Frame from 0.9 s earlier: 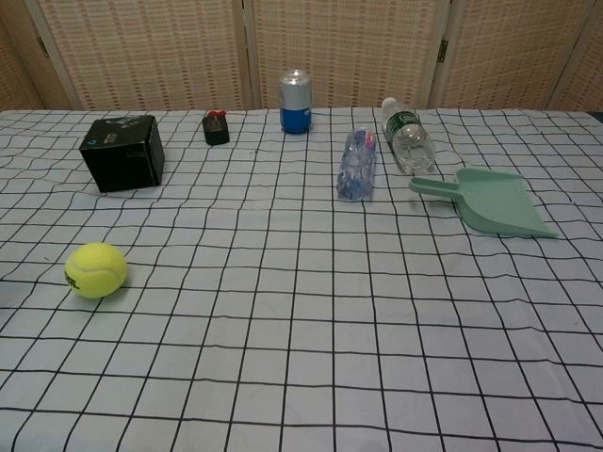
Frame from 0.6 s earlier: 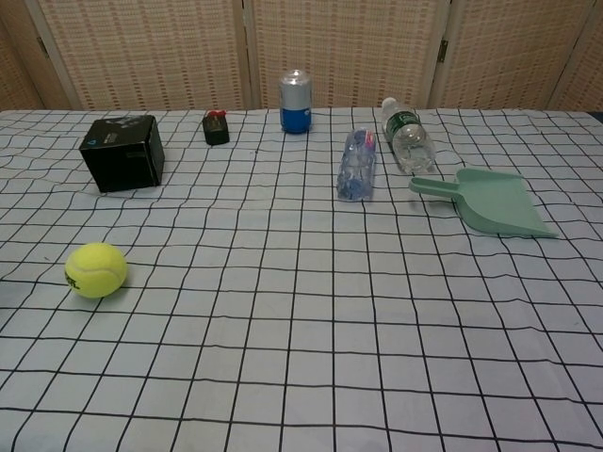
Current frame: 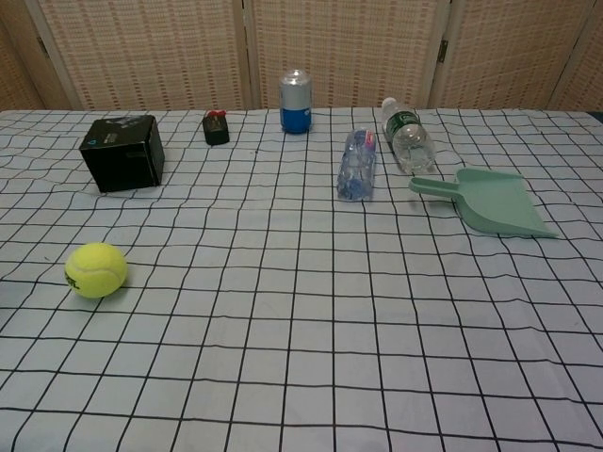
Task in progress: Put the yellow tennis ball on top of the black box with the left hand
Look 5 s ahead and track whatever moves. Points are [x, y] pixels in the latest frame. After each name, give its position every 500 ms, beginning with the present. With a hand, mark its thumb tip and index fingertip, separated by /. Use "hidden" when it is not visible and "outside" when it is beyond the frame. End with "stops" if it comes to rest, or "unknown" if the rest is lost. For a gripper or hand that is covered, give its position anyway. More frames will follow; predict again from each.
yellow tennis ball: [96, 270] [96, 270] [96, 270] [96, 270] [100, 268] [110, 260] [119, 253] [128, 240] [138, 224] [141, 219] [144, 213]
left robot hand: outside outside [2, 316]/[19, 326] [31, 310]/[48, 321] [47, 309]/[61, 317] [59, 300]/[71, 307] [77, 296]/[88, 304] [95, 283]/[103, 290] [110, 274]/[116, 281] [127, 261]/[134, 270] [137, 254]/[142, 266]

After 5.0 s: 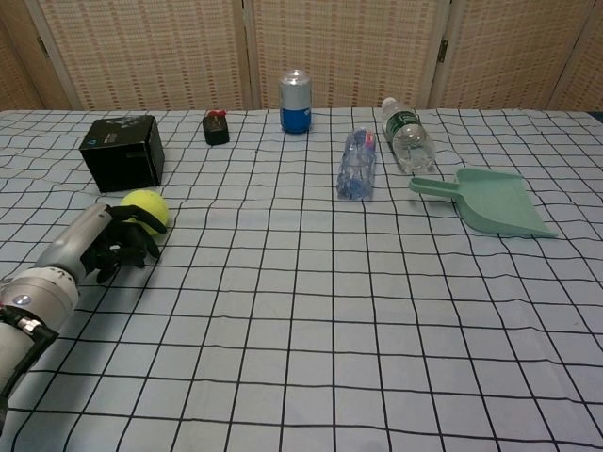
yellow tennis ball: [144, 213] [141, 202] [139, 197] [134, 195] [131, 190] [126, 182] [126, 173] [125, 167] stops
left robot hand: [137, 254]/[142, 266] [144, 241]/[149, 251] [144, 235]/[150, 241] [141, 227]/[149, 227] [139, 220]/[147, 216] [134, 213]/[141, 206] [137, 218]/[144, 207] [148, 205]/[156, 187] [154, 200]/[160, 181] [153, 200]/[160, 180] [147, 193]/[159, 180]

